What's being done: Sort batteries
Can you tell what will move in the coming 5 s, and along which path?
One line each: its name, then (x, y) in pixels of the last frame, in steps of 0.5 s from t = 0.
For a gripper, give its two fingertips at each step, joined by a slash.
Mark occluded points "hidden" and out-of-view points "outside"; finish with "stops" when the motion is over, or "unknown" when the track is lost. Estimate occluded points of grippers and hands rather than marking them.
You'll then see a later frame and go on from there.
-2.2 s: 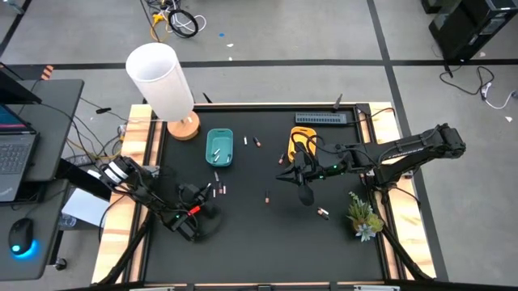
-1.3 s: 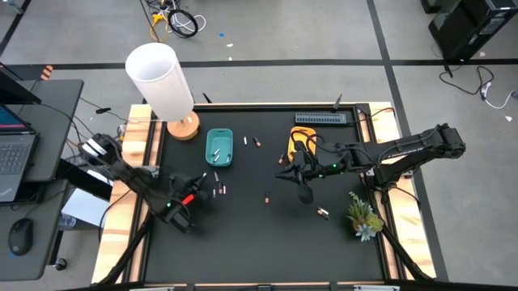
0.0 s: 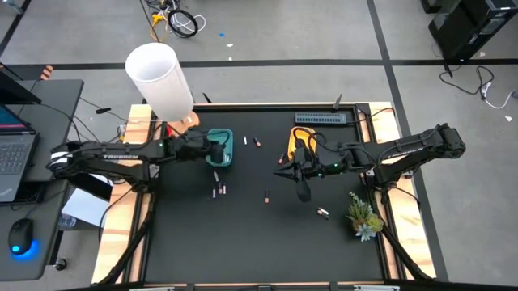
small silver battery: (227, 141) (227, 149) (228, 156) (224, 158) stops
left gripper: (225, 139)/(227, 142) (222, 152)/(226, 160) (219, 165)/(225, 178) (219, 170)/(225, 184) stops
right gripper: (273, 171)/(273, 174) (270, 181)/(272, 189) (267, 190)/(271, 205) (265, 194)/(268, 210) (264, 187)/(265, 205) (266, 188)/(266, 203) (266, 188)/(264, 203) (264, 190)/(263, 205) (264, 190)/(262, 203) stops

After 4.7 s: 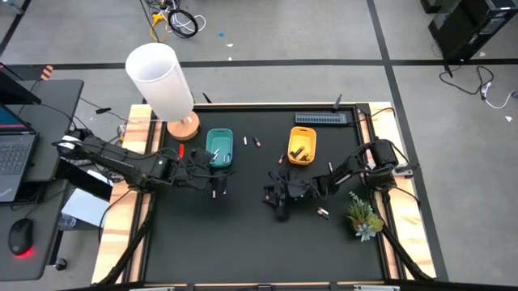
black and copper battery: (267, 194) (266, 193) (265, 184) (293, 146) (296, 149) (298, 151) stops
left gripper: (219, 171)/(225, 184) (219, 171)/(225, 184) (219, 171)/(225, 184) (219, 171)/(225, 185) (219, 172)/(225, 186) (218, 175)/(224, 188) (216, 183)/(221, 195) (211, 186)/(218, 196) (205, 188)/(214, 198) stops
right gripper: (264, 188)/(263, 200) (263, 188)/(261, 200) (263, 179)/(262, 190) (291, 141)/(290, 152) (293, 141)/(292, 154) (301, 150)/(299, 166) (317, 179)/(314, 195) (310, 175)/(307, 190) (303, 171)/(299, 185) (300, 171)/(296, 185) (300, 174)/(295, 186)

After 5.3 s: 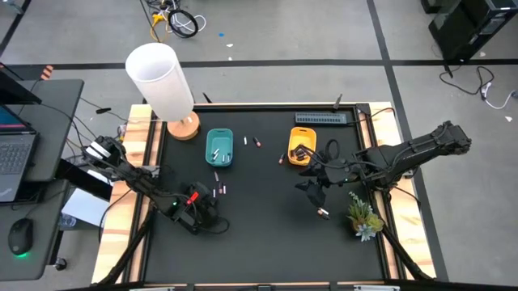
small silver battery: (214, 193) (213, 192) (214, 191) (214, 192) (214, 192) (215, 192) (215, 192) (208, 189) (204, 176) (210, 158) (216, 154)
left gripper: (209, 190)/(218, 198) (208, 188)/(217, 196) (209, 189)/(218, 196) (211, 188)/(220, 194) (213, 189)/(220, 194) (215, 189)/(220, 193) (215, 189)/(219, 192) (207, 187)/(211, 190) (203, 174)/(206, 177) (210, 156)/(212, 159) (216, 151)/(219, 157)

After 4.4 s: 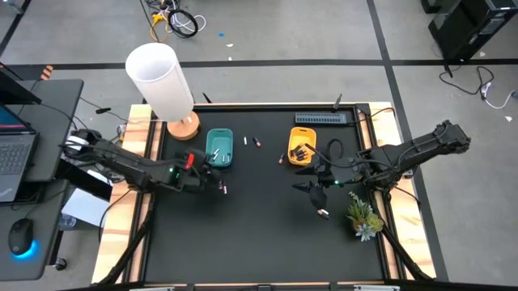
small silver battery: (209, 159) (214, 155) (220, 151) (219, 153) stops
small silver battery: hidden hidden (215, 175) hidden hidden hidden hidden hidden hidden (215, 185) (217, 188)
left gripper: (209, 157)/(211, 160) (214, 152)/(217, 157) (220, 147)/(223, 154) (217, 159)/(223, 165) (215, 170)/(223, 175) (213, 174)/(222, 178) (213, 174)/(220, 177) (213, 175)/(219, 178) (213, 178)/(218, 181) (213, 183)/(218, 186) (212, 186)/(220, 192)
right gripper: (294, 173)/(291, 186) (293, 171)/(291, 184) (293, 169)/(290, 182) (287, 170)/(285, 184) (282, 171)/(280, 185) (279, 173)/(278, 187) stops

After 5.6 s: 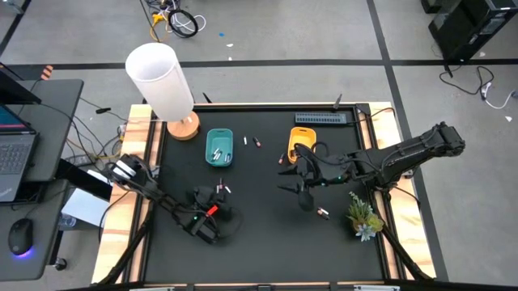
small silver battery: (218, 189) (215, 187) (212, 185) (215, 185) hidden (186, 192) (193, 190) (200, 189) (207, 187) (215, 187) (214, 187)
left gripper: (215, 187)/(224, 192) (213, 186)/(223, 192) (211, 185)/(220, 190) (211, 186)/(217, 190) (208, 187)/(215, 191) (201, 194)/(208, 200) (184, 186)/(191, 192) (189, 188)/(197, 195) stops
right gripper: (277, 174)/(276, 187) (277, 176)/(276, 188) (278, 176)/(278, 188) (281, 174)/(281, 187) (282, 174)/(282, 187) (281, 171)/(281, 184) (272, 174)/(271, 187) (261, 189)/(260, 201) (240, 193)/(240, 207) (223, 186)/(224, 202) (224, 183)/(225, 196)

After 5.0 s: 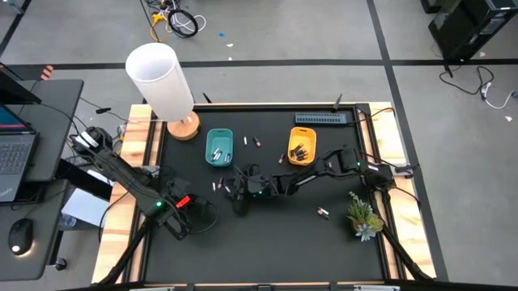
small white battery: (227, 189) (227, 189) (227, 190) (227, 191) (226, 187) (222, 165) (221, 144) (220, 139) stops
left gripper: (190, 188)/(197, 194) (190, 188)/(197, 194) (190, 188)/(197, 194) (190, 188)/(197, 195) (190, 188)/(197, 195) (190, 188)/(198, 195) (192, 189)/(199, 195) (197, 191)/(205, 198) (209, 191)/(218, 197) (212, 187)/(222, 193) (214, 185)/(223, 191)
right gripper: (224, 183)/(225, 196) (224, 184)/(224, 194) (223, 187)/(223, 194) (222, 189)/(222, 192) (221, 185)/(221, 188) (215, 163)/(215, 166) (216, 141)/(216, 146) (227, 140)/(226, 150) (258, 165)/(257, 173) (268, 179)/(267, 187) (269, 183)/(269, 190)

